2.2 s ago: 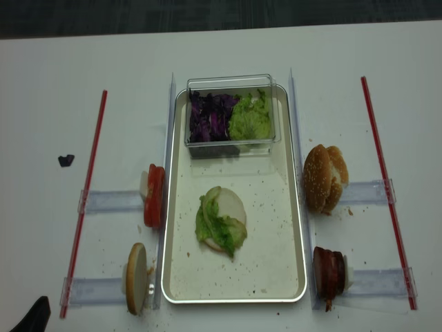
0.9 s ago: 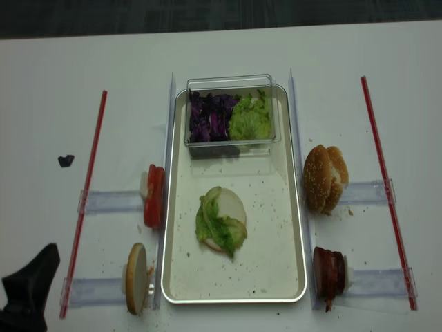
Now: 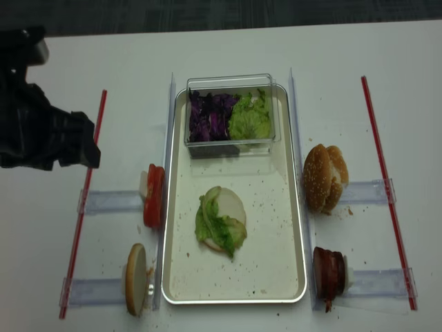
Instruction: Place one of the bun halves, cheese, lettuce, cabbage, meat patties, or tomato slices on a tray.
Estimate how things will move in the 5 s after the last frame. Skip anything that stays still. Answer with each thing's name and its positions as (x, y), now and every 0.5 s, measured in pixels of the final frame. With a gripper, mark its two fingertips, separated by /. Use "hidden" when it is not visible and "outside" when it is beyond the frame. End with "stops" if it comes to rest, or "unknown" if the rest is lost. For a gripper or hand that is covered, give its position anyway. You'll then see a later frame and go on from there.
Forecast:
black robot gripper: (95, 167)/(48, 169) (110, 182)/(68, 185) (116, 188)/(78, 187) (152, 205)/(114, 197) (172, 213)/(135, 203) (176, 206)/(142, 198) (181, 197)/(150, 190) (176, 201)/(147, 195) (177, 203)/(151, 198) (175, 201)/(151, 197) (172, 201)/(151, 197)

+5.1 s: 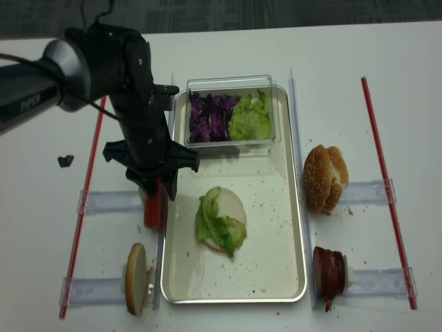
red tomato slice: (157, 197) (157, 198) (157, 198) (157, 197) (164, 169) (166, 155) (188, 150) (213, 143) (230, 133) (238, 151) (237, 185)
black robot gripper: (172, 201)/(151, 197) (170, 205)/(151, 200) (163, 202)/(153, 199) (161, 199)/(155, 198) (168, 170)/(162, 169) (169, 157)/(165, 156) (190, 153)/(185, 153) (215, 148)/(210, 148) (232, 137)/(228, 139) (241, 155)/(236, 157) (239, 188)/(234, 191)

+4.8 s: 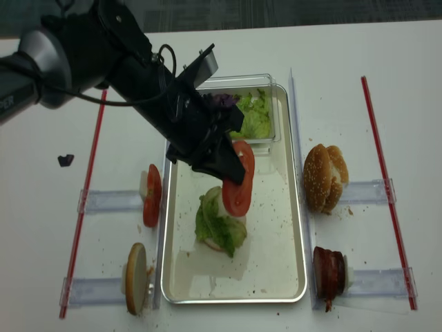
red tomato slice: (238, 178) (235, 193) (231, 202) (222, 195) (223, 195) (227, 201) (230, 206) (229, 210) (228, 215) (227, 212) (228, 219)
black robot gripper: (241, 182)/(236, 184) (237, 196)/(233, 198) (233, 204)/(228, 206) (225, 195)/(220, 197) (225, 195)/(220, 197) (230, 201)/(225, 203) (232, 206)/(227, 208) (231, 211)/(226, 213) (230, 216)/(225, 218) (229, 213)/(224, 216) (229, 220)/(224, 222)

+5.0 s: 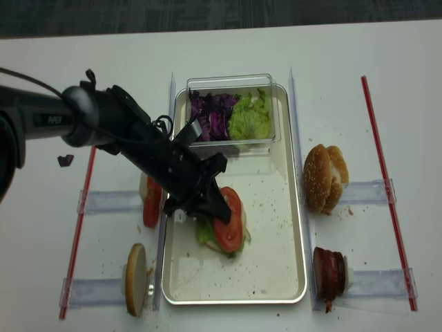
black robot gripper: (229, 221)/(224, 223) (230, 218)/(225, 221) (229, 215)/(218, 221) (230, 208)/(210, 218) (227, 197)/(207, 207) (216, 186)/(195, 191) (202, 148)/(178, 148) (182, 126)/(157, 123) (156, 123)/(129, 119) (130, 120)/(102, 115) (113, 117)/(84, 113)

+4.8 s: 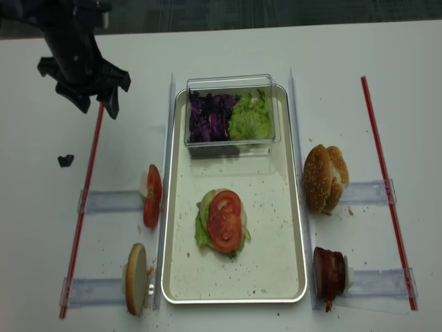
black robot gripper: (114, 118)/(86, 113) (112, 116)/(82, 114) (91, 73)/(57, 68) (65, 102)/(22, 94) (53, 172)/(10, 170) (44, 252)/(3, 259) (37, 297)/(0, 313) (29, 309)/(0, 331) (25, 307)/(0, 331) (26, 302)/(0, 331) (28, 297)/(0, 331)

